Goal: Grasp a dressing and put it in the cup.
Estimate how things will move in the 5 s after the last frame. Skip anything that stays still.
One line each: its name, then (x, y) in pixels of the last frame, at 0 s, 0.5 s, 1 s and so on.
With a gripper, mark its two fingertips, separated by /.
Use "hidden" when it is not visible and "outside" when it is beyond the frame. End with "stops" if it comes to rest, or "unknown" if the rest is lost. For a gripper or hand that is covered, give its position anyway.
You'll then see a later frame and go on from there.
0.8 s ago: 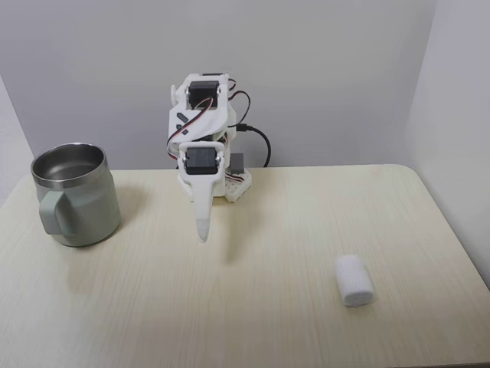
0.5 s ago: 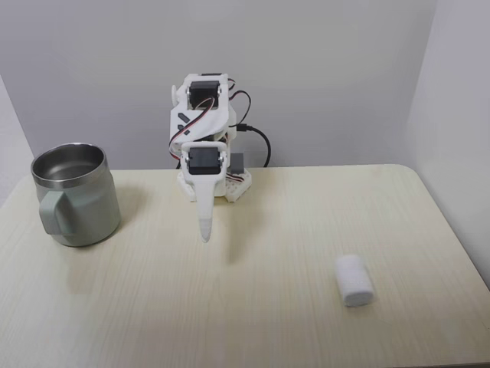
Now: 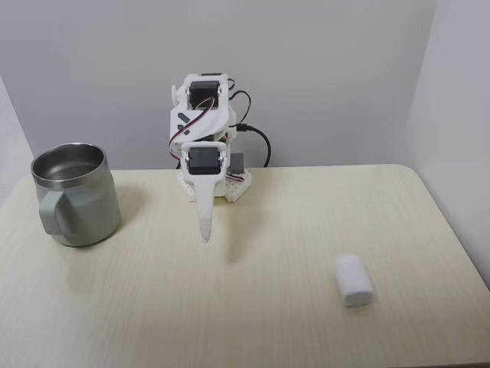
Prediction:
white rolled gauze dressing: (354, 281) (354, 281) (354, 281) (354, 281) (354, 281) (358, 270) (365, 252) (371, 234) (277, 193) (157, 147) (53, 115)
white robot gripper: (206, 237)/(206, 242) (198, 211)/(197, 215) (226, 205)/(231, 207) (287, 224)/(329, 227) (319, 258)/(384, 261) (331, 266)/(389, 268) (344, 254)/(388, 254) (357, 241)/(388, 240) (270, 199)/(281, 202) (157, 150)/(147, 157) (60, 117)/(34, 127)

